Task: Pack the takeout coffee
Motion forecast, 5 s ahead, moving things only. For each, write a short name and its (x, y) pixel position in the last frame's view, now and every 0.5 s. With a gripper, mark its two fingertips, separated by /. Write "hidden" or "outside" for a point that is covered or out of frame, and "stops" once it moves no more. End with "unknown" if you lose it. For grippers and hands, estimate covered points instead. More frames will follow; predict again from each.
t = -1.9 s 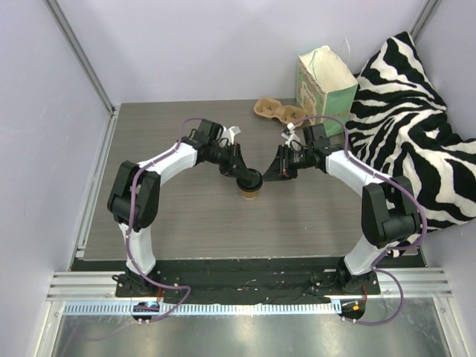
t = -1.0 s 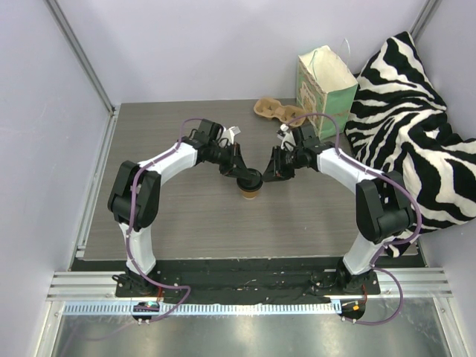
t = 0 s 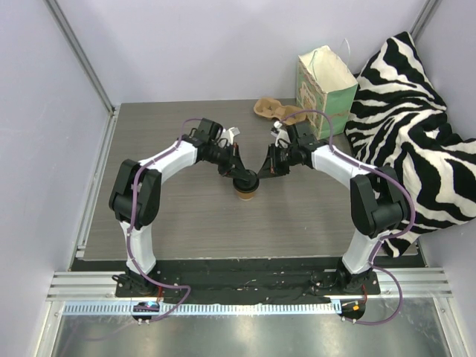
coffee cup with black lid: (246, 185) (243, 185) (242, 185) (242, 185) (241, 184) (236, 183) (207, 171) (177, 158) (156, 147) (145, 139) (139, 135)
robot's left gripper: (249, 179)/(249, 179) (248, 177)/(248, 177) (241, 161)/(249, 162) (266, 181)/(265, 200) (257, 188)/(248, 204) (247, 189)/(237, 203) (218, 177)/(209, 190) (187, 162)/(180, 175) (163, 151)/(155, 164) (152, 138)/(145, 152) (186, 148)/(177, 162)
robot's right gripper: (259, 178)/(259, 178) (251, 174)/(256, 175) (264, 156)/(276, 160) (305, 149)/(319, 157) (316, 146)/(330, 156) (315, 146)/(329, 158) (315, 146)/(328, 158) (314, 146)/(327, 158) (314, 147)/(327, 158) (314, 147)/(326, 159) (308, 149)/(321, 159)

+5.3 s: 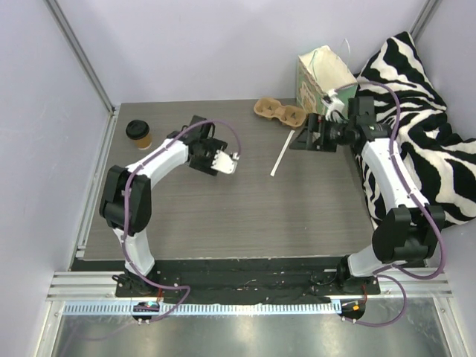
brown pulp cup carrier: (280, 112) (280, 112) (280, 112) (273, 113) (237, 132) (217, 178) (213, 186) stops
robot's left gripper: (209, 148)/(203, 165) (204, 132)/(216, 146) (208, 141)/(220, 153) (187, 125)/(201, 129) (160, 125)/(177, 124) (148, 142)/(167, 133) (152, 150)/(170, 142) (181, 167)/(196, 165) stops
robot's right gripper: (291, 147)/(308, 148) (278, 129)/(296, 119) (283, 130)/(297, 117) (287, 124)/(288, 123) (251, 133)/(251, 132) (234, 185)/(235, 184) (203, 199)/(214, 182) (278, 101)/(297, 92) (358, 55)/(380, 54) (347, 74)/(363, 73) (341, 79)/(341, 79)

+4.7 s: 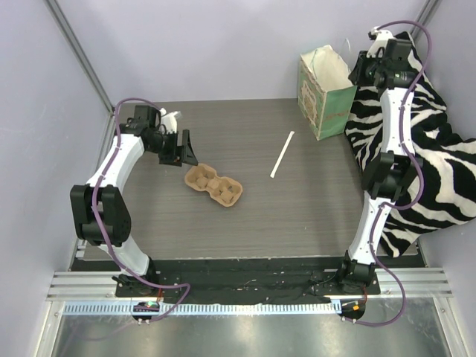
green paper bag: (326, 92) (310, 86) (260, 135) (255, 148) (259, 152) stops
robot's left gripper: (182, 165)/(197, 163) (180, 163)/(196, 162) (179, 147)/(195, 146) (179, 145)/(196, 143) (181, 140)/(197, 137) (196, 112)/(213, 113) (226, 119)/(240, 123) (225, 127)/(227, 128) (219, 137)/(219, 137) (225, 145)/(225, 145) (236, 152)/(236, 152)
robot's right gripper: (348, 77)/(353, 77) (336, 73)/(336, 73) (296, 120)/(296, 120) (284, 141)/(284, 141) (273, 147)/(287, 153) (275, 110)/(292, 112) (269, 114)/(277, 114) (285, 109)/(287, 109) (292, 123)/(292, 123) (291, 141)/(291, 141) (288, 144)/(288, 144)

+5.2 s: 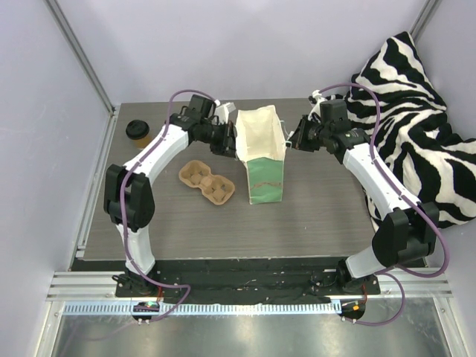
green paper bag: (261, 154) (260, 154) (260, 155) (260, 155) (260, 155) (263, 156) (266, 158) (272, 163) (284, 175) (292, 188) (293, 190)
robot's left gripper: (241, 157)/(242, 156) (232, 151)/(239, 151) (225, 127)/(239, 130) (187, 111)/(202, 108) (183, 134)/(198, 129) (180, 142)/(195, 136) (180, 144)/(195, 137) (179, 146)/(194, 138) (178, 149)/(194, 141) stops
robot's right gripper: (288, 145)/(288, 145) (289, 139)/(294, 140) (283, 120)/(300, 121) (280, 100)/(301, 90) (266, 89)/(280, 81) (263, 105)/(274, 98) (261, 110)/(268, 106) (265, 116)/(265, 116) (285, 127)/(286, 127) (290, 144)/(301, 152) (287, 136)/(309, 131)

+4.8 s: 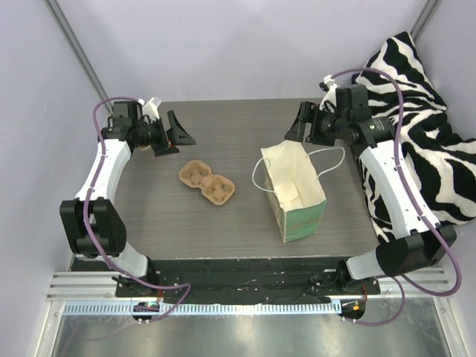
brown pulp cup carrier: (207, 182) (207, 182) (207, 182) (207, 182) (207, 182) (207, 182) (207, 182) (207, 182) (210, 181) (213, 179) (210, 156)
green paper bag: (293, 190) (293, 190) (293, 192) (295, 191) (284, 179) (281, 194) (272, 193) (271, 193) (274, 192) stops
robot's left gripper: (179, 150)/(195, 141) (180, 154)/(196, 147) (175, 160)/(192, 156) (162, 162)/(183, 161) (163, 155)/(183, 156) (169, 163)/(186, 162) (174, 165)/(188, 164) (179, 170)/(188, 169) (183, 172)/(188, 171) (190, 171)/(191, 171) (185, 158)/(185, 158)
robot's right gripper: (287, 137)/(307, 139) (291, 142)/(304, 118) (283, 153)/(283, 130) (281, 145)/(281, 144) (281, 142)/(281, 142) (279, 151)/(281, 147) (281, 148)/(282, 141) (280, 147)/(282, 139) (280, 147)/(281, 141) (280, 145)/(280, 144) (276, 143)/(276, 143)

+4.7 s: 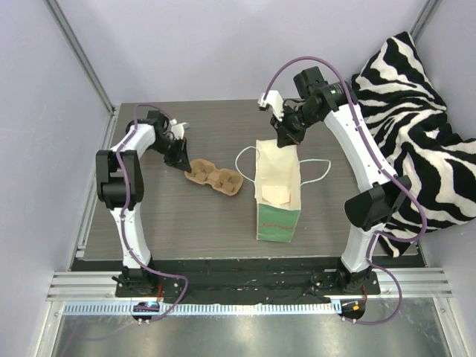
brown pulp cup carrier: (213, 177) (207, 141) (207, 111) (253, 128) (264, 140) (262, 154) (255, 172) (250, 192) (247, 206) (246, 211) (240, 220)
green paper bag: (277, 190) (272, 188) (267, 187) (265, 188) (264, 188) (259, 189) (252, 192) (252, 196) (251, 205) (247, 209) (241, 211)
robot's left gripper: (190, 171)/(191, 171) (176, 132)/(176, 132) (171, 90)/(171, 91) (235, 112)/(235, 113) (256, 122)/(256, 122) (256, 143)/(256, 144) (252, 153)/(252, 153) (252, 170)/(252, 170) (252, 187)/(252, 187) (245, 186)/(245, 186) (242, 198)/(242, 198)
robot's right gripper: (279, 145)/(279, 145) (275, 144)/(275, 144) (274, 146)/(274, 146) (274, 146)/(274, 146) (273, 144)/(274, 144) (271, 146)/(271, 145) (261, 152)/(261, 152) (262, 153)/(262, 153) (259, 165)/(260, 164) (256, 170)/(256, 170) (254, 173)/(254, 173)

